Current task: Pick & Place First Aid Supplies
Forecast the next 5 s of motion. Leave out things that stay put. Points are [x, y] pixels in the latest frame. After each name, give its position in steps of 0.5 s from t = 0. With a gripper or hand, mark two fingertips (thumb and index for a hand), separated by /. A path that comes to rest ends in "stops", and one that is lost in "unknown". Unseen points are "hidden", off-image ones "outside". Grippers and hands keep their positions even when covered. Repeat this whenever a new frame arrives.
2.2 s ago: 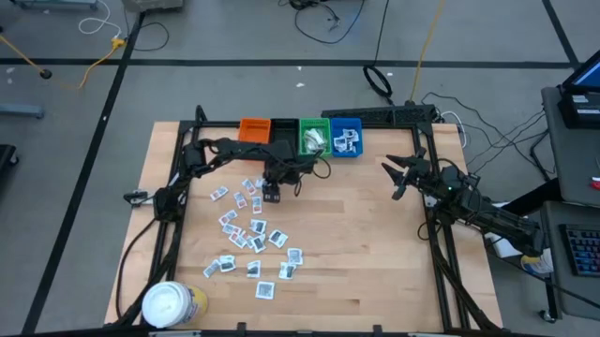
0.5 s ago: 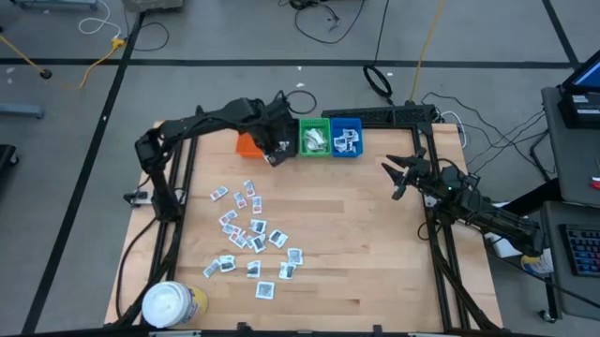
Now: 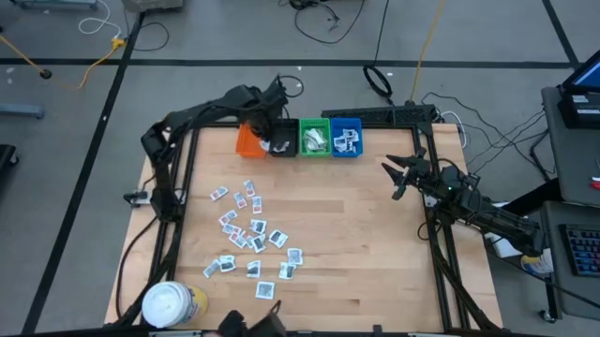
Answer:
small white packet with dark print: [264, 145] [273, 132] [281, 136] hidden hidden hidden hidden hidden [285, 139] stops
human hand: outside [221, 335]/[214, 332] [234, 335]/[228, 333] [237, 335]/[229, 333] [239, 335]/[231, 333] [240, 335]/[232, 333] outside outside outside outside outside
robot's left gripper: [269, 137]/[270, 137] [278, 124]/[278, 124] [285, 130]/[286, 130] [285, 133]/[286, 134] [281, 131]/[288, 136] [277, 138]/[279, 147] [287, 148]/[288, 156] [294, 182]/[293, 190] [296, 211]/[295, 220] [292, 226]/[291, 236] [284, 232]/[283, 241]

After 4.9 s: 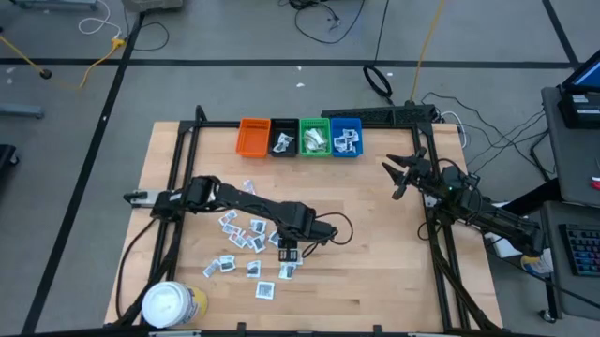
small white packet with dark print: [277, 239] [276, 239] [276, 240] hidden hidden [270, 163] [265, 140] [274, 134] [280, 136] [282, 140] [281, 143]
human hand: outside outside outside outside outside outside outside [219, 335]/[211, 332] [230, 335]/[223, 332] [230, 335]/[222, 331] [222, 335]/[214, 333]
robot's left gripper: [286, 230]/[285, 240] [281, 238]/[280, 246] [282, 243]/[282, 244] [290, 221]/[290, 222] [289, 195]/[289, 195] [269, 153]/[270, 153] [268, 134]/[268, 135] [276, 123]/[277, 123] [284, 134]/[285, 135] [280, 130]/[286, 135] [269, 131]/[276, 141]

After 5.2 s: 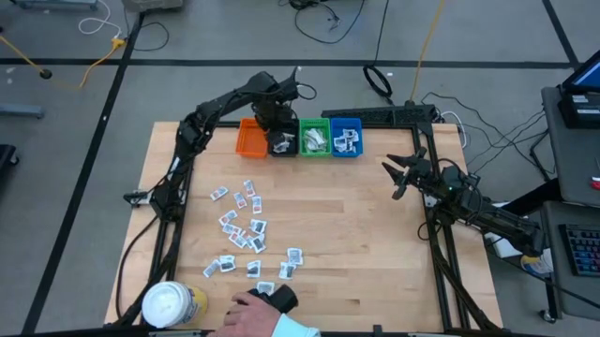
small white packet with dark print: [258, 226] [258, 226] [258, 226] [258, 226] hidden hidden hidden hidden hidden hidden [267, 140]
robot's left gripper: [265, 133]/[270, 143] [268, 136]/[269, 147] [270, 171]/[264, 182] [257, 205]/[248, 215] [258, 223]/[251, 234] [259, 221]/[255, 233] [260, 229]/[259, 232] [260, 221]/[260, 221] [252, 198]/[252, 198] [249, 184]/[249, 184] [266, 147]/[266, 147]

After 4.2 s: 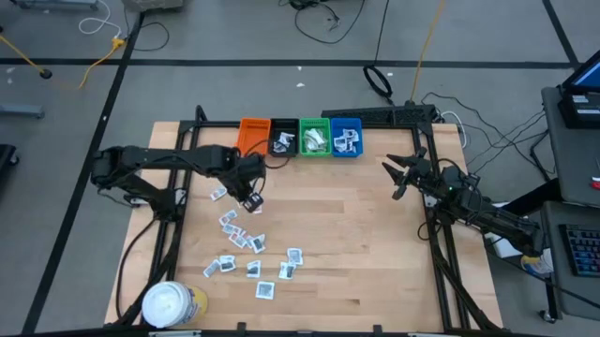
small white packet with dark print: hidden hidden [267, 140] [277, 142] [286, 145] stops
human hand: outside outside [223, 335]/[215, 334] [237, 335]/[231, 332] [235, 335]/[229, 333] [232, 335]/[224, 333] outside outside outside outside outside
robot's left gripper: [248, 196]/[248, 196] [255, 167]/[255, 168] [272, 140]/[272, 140] [280, 141]/[280, 141] [282, 140]/[287, 142] [277, 139]/[284, 144] [273, 152]/[278, 159] [287, 195]/[286, 206] [290, 239]/[286, 250] [298, 252]/[292, 263] [296, 251]/[290, 261]

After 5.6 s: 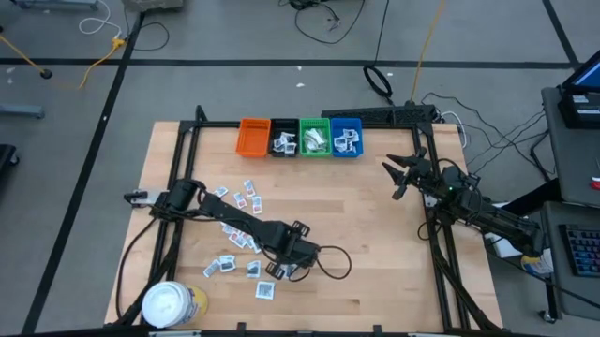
small white packet with dark print: hidden hidden hidden hidden hidden [260, 140] [275, 136] [279, 140] [280, 144] [279, 144] hidden
human hand: outside outside outside outside outside [212, 335]/[203, 332] [226, 335]/[218, 332] [232, 335]/[225, 330] [224, 335]/[216, 333] [232, 335]/[224, 333] outside
robot's left gripper: [294, 255]/[294, 257] [296, 242]/[296, 243] [277, 220]/[277, 220] [275, 190]/[276, 191] [261, 159]/[261, 159] [260, 144]/[260, 144] [275, 137]/[275, 137] [277, 138]/[279, 139] [271, 134]/[279, 139] [264, 134]/[271, 140] [284, 163]/[284, 173]

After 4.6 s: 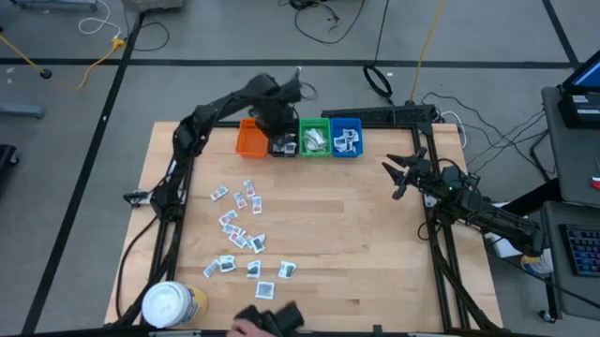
small white packet with dark print: [287, 271] [287, 271] [287, 271] hidden hidden hidden hidden hidden hidden hidden [265, 150]
robot's left gripper: [268, 139]/[274, 146] [286, 170]/[285, 180] [293, 212]/[289, 223] [290, 251]/[283, 263] [293, 265]/[287, 277] [295, 265]/[289, 275] [291, 268]/[291, 269] [291, 258]/[291, 259] [284, 236]/[284, 237] [282, 190]/[282, 190] [266, 155]/[266, 155]

